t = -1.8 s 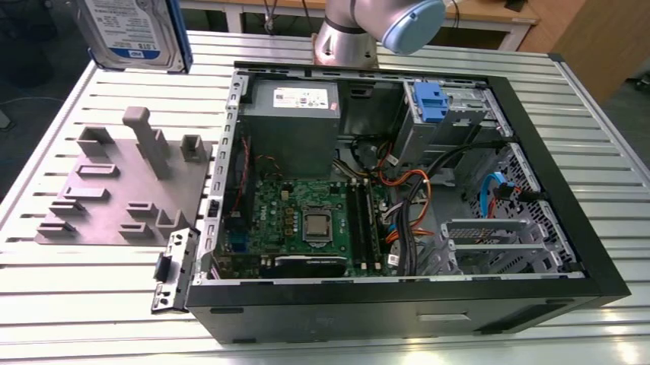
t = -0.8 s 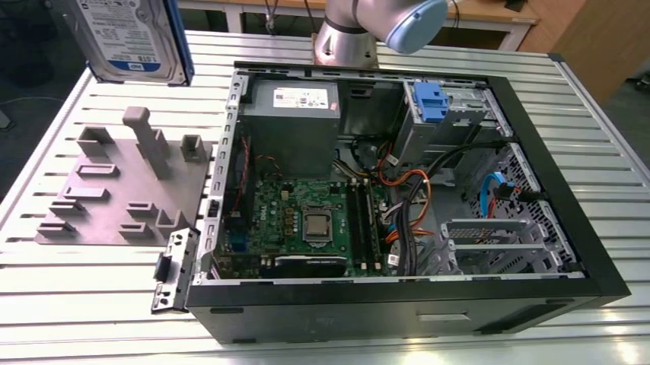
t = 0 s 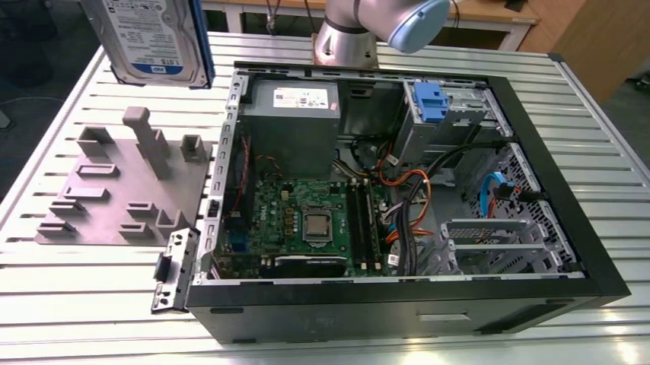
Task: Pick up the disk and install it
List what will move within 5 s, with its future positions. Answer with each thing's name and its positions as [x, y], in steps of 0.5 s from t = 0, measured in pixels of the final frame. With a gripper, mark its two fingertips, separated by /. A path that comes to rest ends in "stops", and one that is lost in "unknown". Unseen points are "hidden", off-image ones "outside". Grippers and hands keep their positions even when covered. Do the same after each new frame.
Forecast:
hard disk in blue caddy: [151, 27] [152, 27] [153, 27] [155, 27] [158, 27] [168, 28] [167, 30] [168, 32] [170, 35] [175, 38] [180, 40]
gripper: outside outside outside outside outside outside outside outside outside outside/[137, 0] outside/[139, 3]

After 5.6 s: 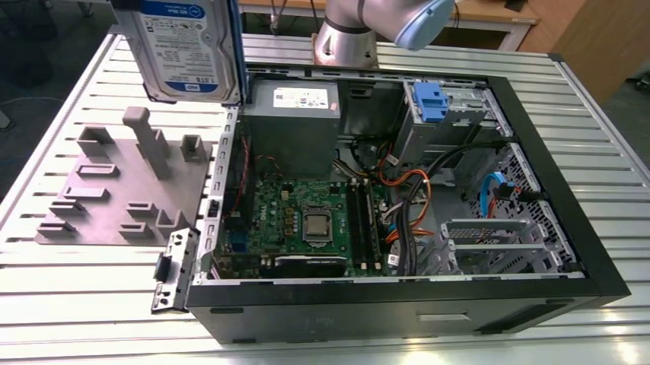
hard disk in blue caddy: [186, 43] [198, 44] [208, 46] [213, 47] [217, 48] [220, 48] [223, 49] [225, 49] [233, 52] [244, 56] [264, 59]
gripper: outside/[138, 9] outside/[150, 11] outside/[166, 14] [179, 0]/[171, 15] [180, 0]/[172, 15] [180, 0]/[172, 15] [184, 1]/[176, 15] [191, 1]/[184, 16] [192, 7]/[184, 22] [209, 10]/[203, 26] [234, 13]/[229, 28]

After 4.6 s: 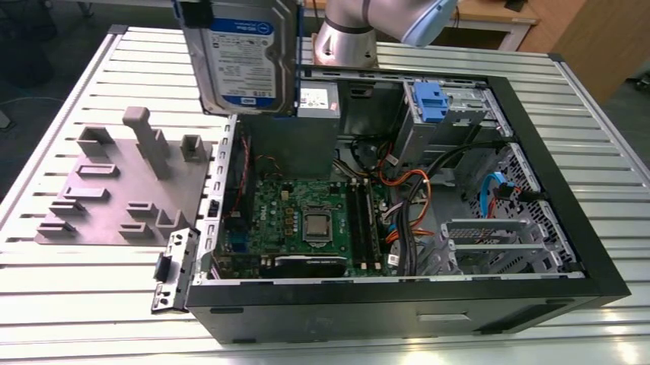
hard disk in blue caddy: [246, 57] [268, 59] [291, 61] [313, 63] [328, 64] [335, 65] [336, 65] stops
gripper: [214, 11]/[208, 26] [238, 14]/[234, 29] [263, 16]/[259, 32] [283, 19]/[281, 34] [301, 21]/[300, 37] [307, 23]/[306, 38] stops

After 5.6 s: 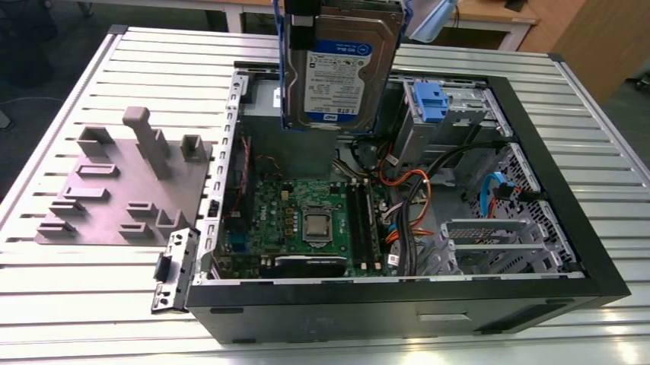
hard disk in blue caddy: [337, 72] [338, 75] [338, 78] [339, 81] [340, 87] [340, 94] [340, 95] [340, 95] [340, 95] [348, 100] [359, 107]
gripper: [307, 31]/[306, 47] [307, 34]/[307, 50] [307, 37]/[307, 53] [308, 41]/[307, 58] [308, 48]/[307, 66] [308, 54]/[307, 73] [308, 55]/[307, 74] [308, 55]/[307, 74] [308, 56]/[307, 74] [308, 60]/[307, 79] [309, 69]/[308, 89]

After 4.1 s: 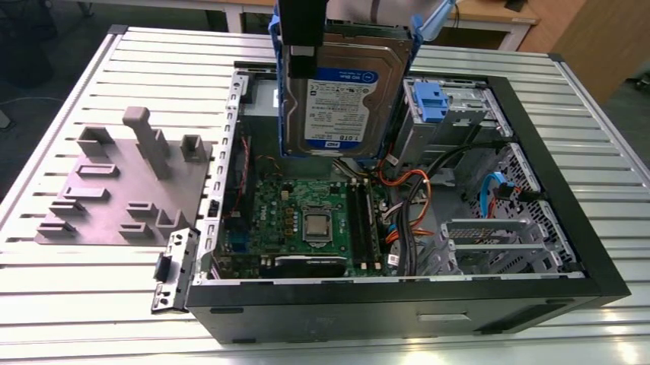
hard disk in blue caddy: [340, 95] [350, 102] [361, 108] [371, 115] [380, 121] [388, 127] [396, 134] [404, 140] [408, 148] [419, 158] [433, 165]
gripper: [308, 56]/[307, 75] [308, 62]/[307, 81] [310, 70]/[309, 91] [332, 75]/[332, 95] [344, 79]/[346, 100] [347, 90]/[348, 113] [354, 96]/[356, 119] [370, 99]/[373, 122] [374, 109]/[378, 133] [383, 118]/[387, 143] [401, 125]/[406, 150]

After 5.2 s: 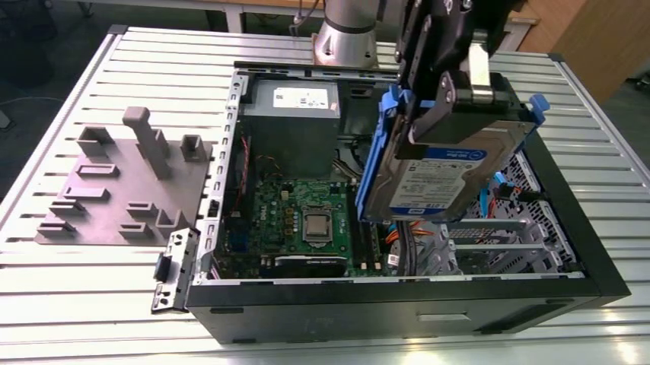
hard disk in blue caddy: [439, 167] [441, 168] [442, 169] [443, 169] [450, 173] [458, 176] [475, 178] [492, 180] [505, 182] [515, 183] [526, 184]
gripper: [407, 126]/[412, 151] [409, 127]/[414, 152] [409, 127]/[414, 152] [409, 128]/[415, 153] [412, 133]/[417, 159] [427, 135]/[433, 161] [448, 138]/[455, 164] [467, 141]/[476, 166] [476, 143]/[485, 168] [484, 145]/[494, 170] [497, 146]/[508, 171]

